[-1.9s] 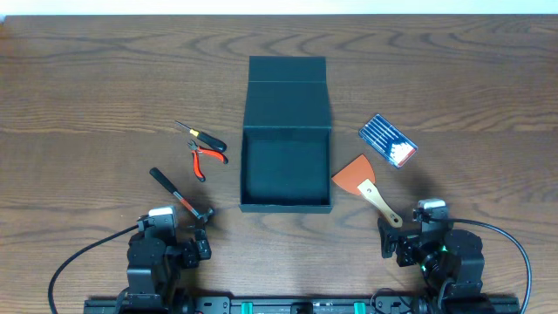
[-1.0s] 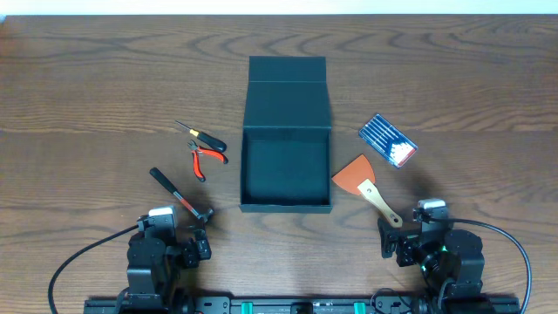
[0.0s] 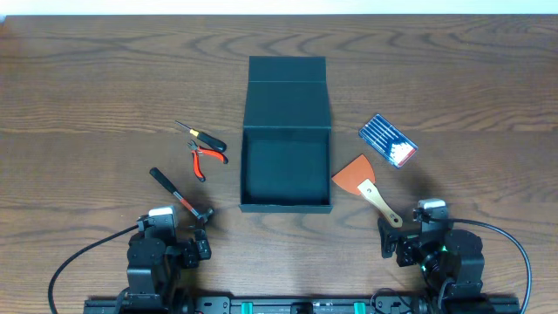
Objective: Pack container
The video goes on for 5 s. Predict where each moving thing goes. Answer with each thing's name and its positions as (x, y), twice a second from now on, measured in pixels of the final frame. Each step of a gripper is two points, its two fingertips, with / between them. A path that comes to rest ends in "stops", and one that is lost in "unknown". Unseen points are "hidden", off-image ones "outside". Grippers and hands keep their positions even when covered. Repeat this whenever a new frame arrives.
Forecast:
orange scraper with wooden handle: (364, 187) (364, 187) (364, 187) (364, 187) (364, 187) (364, 187) (364, 187) (368, 187) (369, 183) (367, 160) (334, 147)
robot's right gripper: (380, 222)/(420, 215) (388, 203)/(432, 194) (375, 196)/(416, 185) (375, 192)/(417, 181) (371, 194)/(411, 180) (362, 203)/(401, 192) (363, 213)/(396, 204) (374, 206)/(381, 205) (376, 206)/(382, 205) (373, 178)/(379, 177) (361, 153)/(367, 151)

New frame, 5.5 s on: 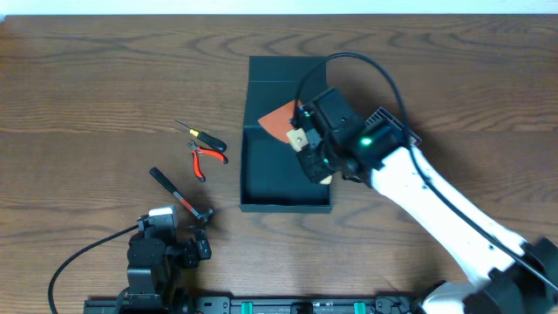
orange scraper with wooden handle: (293, 137) (276, 159) (282, 162) (285, 168) stops
robot's right gripper: (307, 161)/(312, 158) (293, 179)/(297, 175) (300, 183)/(305, 179) (299, 183)/(306, 177) (293, 183)/(309, 170) (329, 133)/(373, 104) (394, 114)/(438, 96) (378, 143)/(412, 124) (375, 146)/(405, 127) (378, 140)/(407, 118) (378, 147)/(406, 124)

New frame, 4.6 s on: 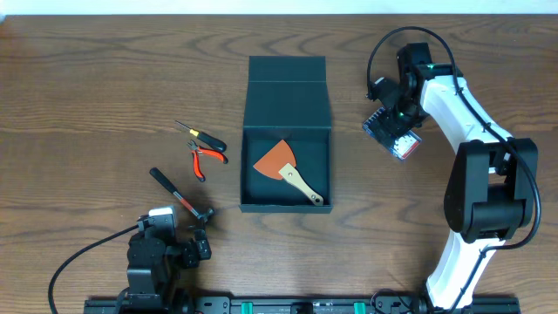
blue precision screwdriver set: (391, 133) (391, 134) (388, 136) (384, 137) (379, 138) (379, 127) (369, 113) (337, 108) (282, 146) (285, 165) (287, 177)
robot's right gripper: (379, 139)/(408, 116) (378, 149)/(405, 126) (378, 144)/(398, 129) (374, 144)/(395, 131) (367, 145)/(388, 132) (367, 134)/(389, 121) (361, 120)/(383, 106) (324, 114)/(344, 94) (274, 158)/(288, 133) (278, 178)/(291, 154) (280, 191)/(295, 163)

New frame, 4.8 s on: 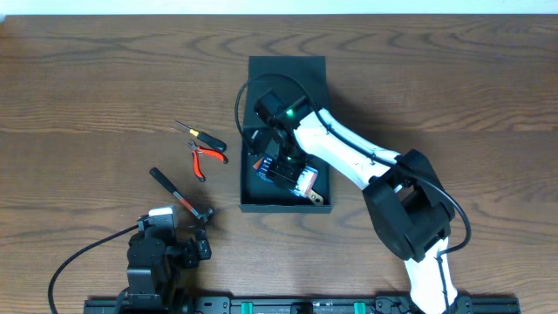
robot's left gripper: (158, 227)/(201, 222) (158, 227)/(201, 222) (158, 227)/(201, 222) (158, 227)/(201, 222) (158, 227)/(201, 222) (158, 227)/(201, 222) (158, 227)/(201, 222) (144, 200)/(192, 195) (140, 161)/(182, 135) (127, 177)/(153, 138) (157, 204)/(179, 169)
robot's right gripper: (280, 187)/(293, 164) (279, 194)/(297, 162) (275, 163)/(298, 122) (337, 183)/(377, 139) (373, 234)/(416, 199) (374, 236)/(418, 202) (379, 248)/(421, 216) stops

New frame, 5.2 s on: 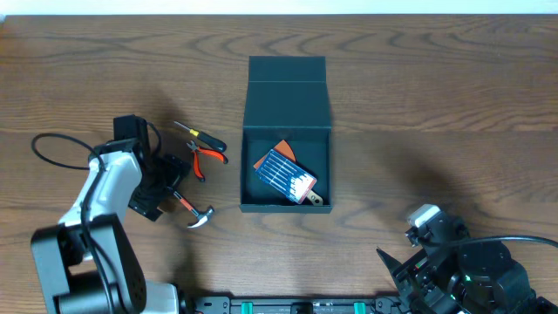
small claw hammer: (182, 198) (182, 198) (182, 200) (179, 197) (177, 183) (192, 168) (258, 158) (292, 162) (297, 170) (300, 173) (303, 175)
robot's left gripper: (161, 209)/(184, 176) (168, 214)/(187, 187) (175, 204)/(180, 198) (177, 200)/(178, 199) (165, 178)/(166, 177) (179, 152)/(180, 152) (255, 138)/(255, 138) (288, 160)/(289, 160) (290, 169)/(290, 168) (300, 173)/(301, 173) (303, 180)/(310, 170)

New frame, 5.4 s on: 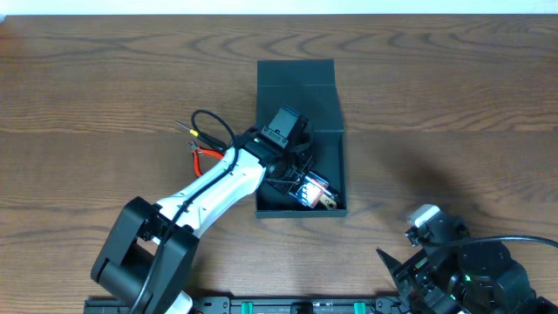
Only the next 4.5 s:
red-handled pliers: (205, 159) hidden (205, 159) (205, 159) (205, 159) (201, 162) (198, 159) (209, 139) (248, 134) (299, 156)
robot's left gripper: (303, 182)/(312, 169) (278, 153)/(290, 132) (191, 167)/(208, 127) (187, 192)/(207, 158) (182, 192)/(204, 170) (188, 186)/(200, 177) (193, 179)/(193, 178) (187, 158)/(188, 158) (254, 161)/(255, 161) (300, 181)/(300, 180)

